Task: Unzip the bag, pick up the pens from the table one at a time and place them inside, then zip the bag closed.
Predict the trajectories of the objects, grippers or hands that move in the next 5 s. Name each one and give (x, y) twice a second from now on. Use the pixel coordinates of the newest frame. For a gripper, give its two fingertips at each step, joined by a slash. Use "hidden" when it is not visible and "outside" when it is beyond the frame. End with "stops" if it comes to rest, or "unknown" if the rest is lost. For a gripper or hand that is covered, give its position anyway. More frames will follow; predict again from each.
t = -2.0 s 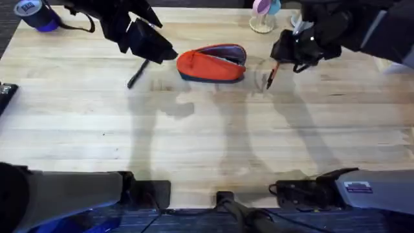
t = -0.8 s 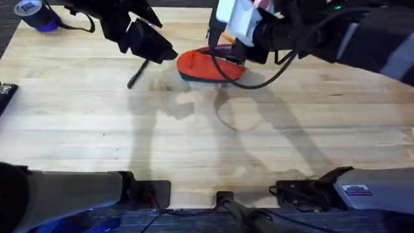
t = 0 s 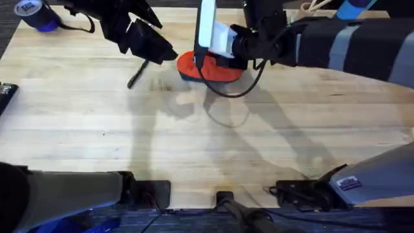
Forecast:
robot's left gripper: (163, 26)/(178, 51) (163, 26)/(178, 51) (163, 26)/(178, 51) (163, 26)/(178, 51) (144, 22)/(165, 45) (136, 37)/(158, 54) (136, 49)/(157, 61) (128, 48)/(150, 61) (132, 57)/(153, 70) (133, 61)/(154, 73) (133, 65)/(154, 75)
robot's right gripper: (215, 53)/(215, 53) (212, 63)/(212, 63) (211, 74)/(208, 49) (209, 75)/(211, 45) (218, 40)/(237, 11) (224, 35)/(250, 16) (224, 39)/(251, 23) stops

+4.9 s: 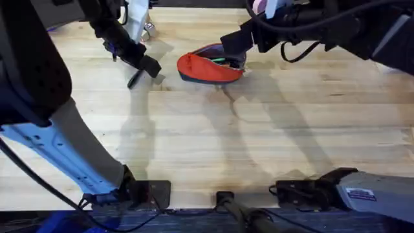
black pen: (138, 74) (138, 74) (143, 69) (149, 62) (171, 38) (218, 30) (233, 40) hidden hidden hidden hidden
robot's left gripper: (133, 63)/(154, 74) (137, 68)/(149, 73) (143, 71)/(143, 71) (153, 61)/(154, 61) (175, 35)/(175, 35) (231, 24)/(231, 24) (242, 30)/(242, 30) (225, 56)/(225, 57) (210, 61)/(210, 61) (200, 52)/(211, 70) (200, 52)/(211, 70)
robot's right gripper: (224, 39)/(251, 23) (224, 38)/(251, 22) (228, 33)/(256, 17) (247, 50)/(278, 35) (261, 66)/(293, 50) (269, 64)/(304, 49) (270, 62)/(305, 46) (270, 60)/(305, 45) stops

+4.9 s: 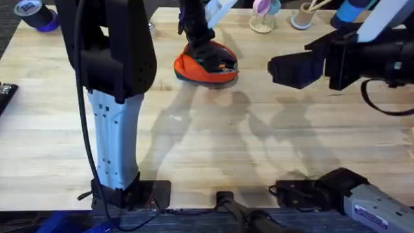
robot's left gripper: (200, 53)/(211, 71) (185, 35)/(196, 57) (151, 22)/(162, 44) (138, 36)/(147, 53) (130, 35)/(143, 63) (154, 65)/(160, 91) (148, 64)/(156, 87) (145, 63)/(154, 85) stops
robot's right gripper: (270, 59)/(305, 44) (272, 57)/(309, 42) (272, 57)/(308, 42) (272, 57)/(308, 42) (271, 56)/(308, 42) (258, 50)/(291, 40) (217, 50)/(250, 43) (164, 69)/(196, 57) (148, 64)/(180, 58) (150, 64)/(179, 63) (152, 64)/(180, 63)

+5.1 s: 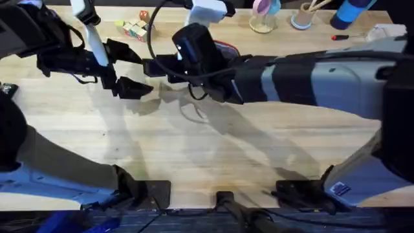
robot's left gripper: (145, 63)/(154, 85) (145, 63)/(154, 85) (145, 63)/(154, 85) (145, 63)/(154, 85) (158, 48)/(167, 73) (166, 57)/(175, 77) (143, 71)/(151, 89) stops
robot's right gripper: (153, 63)/(182, 62) (169, 62)/(182, 62) (180, 60)/(180, 60) (179, 52)/(179, 52) (178, 50)/(178, 50) (178, 48)/(178, 48) (154, 63)/(185, 58) (139, 54)/(173, 51) (140, 58)/(172, 58) (150, 61)/(179, 64) (173, 58)/(179, 60)

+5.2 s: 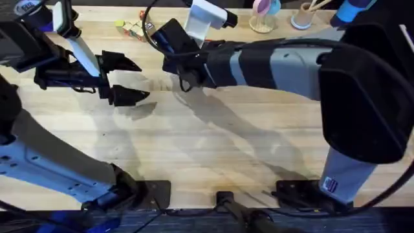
robot's left gripper: (142, 70)/(149, 90) (142, 70)/(149, 90) (142, 69)/(149, 90) (158, 51)/(165, 76) (171, 46)/(178, 71) (176, 53)/(182, 75) (179, 61)/(179, 62) stops
robot's right gripper: (176, 59)/(178, 60) (178, 61)/(178, 61) (172, 52)/(172, 52) (172, 55)/(172, 55) (171, 54)/(171, 54) (171, 54)/(171, 54) (171, 56)/(171, 56) (191, 46)/(191, 46) (223, 17)/(223, 17) (209, 9)/(243, 8) (207, 15)/(241, 13)

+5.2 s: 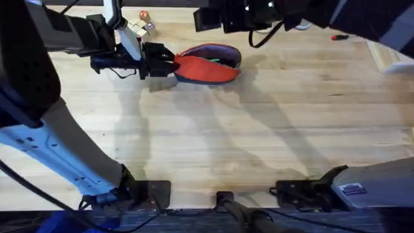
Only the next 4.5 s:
orange zippered pencil bag: (208, 64) (207, 64) (207, 64) (207, 64) (207, 64) (207, 65) (206, 68) (207, 73) (210, 79) (210, 80)
robot's left gripper: (179, 61)/(180, 64) (178, 56)/(184, 76) (154, 59)/(161, 76) (153, 58)/(161, 76) (153, 58)/(161, 76) (153, 58)/(161, 76) (153, 58)/(161, 76) (153, 58)/(161, 76) (154, 58)/(161, 76) (174, 58)/(179, 80)
robot's right gripper: (206, 23)/(238, 20) (189, 21)/(223, 16) (172, 31)/(202, 25) (163, 45)/(191, 38) (165, 57)/(191, 49) (170, 59)/(186, 57) (176, 58)/(180, 58) (180, 64)/(180, 64) (183, 62)/(183, 62) (184, 62)/(184, 62)

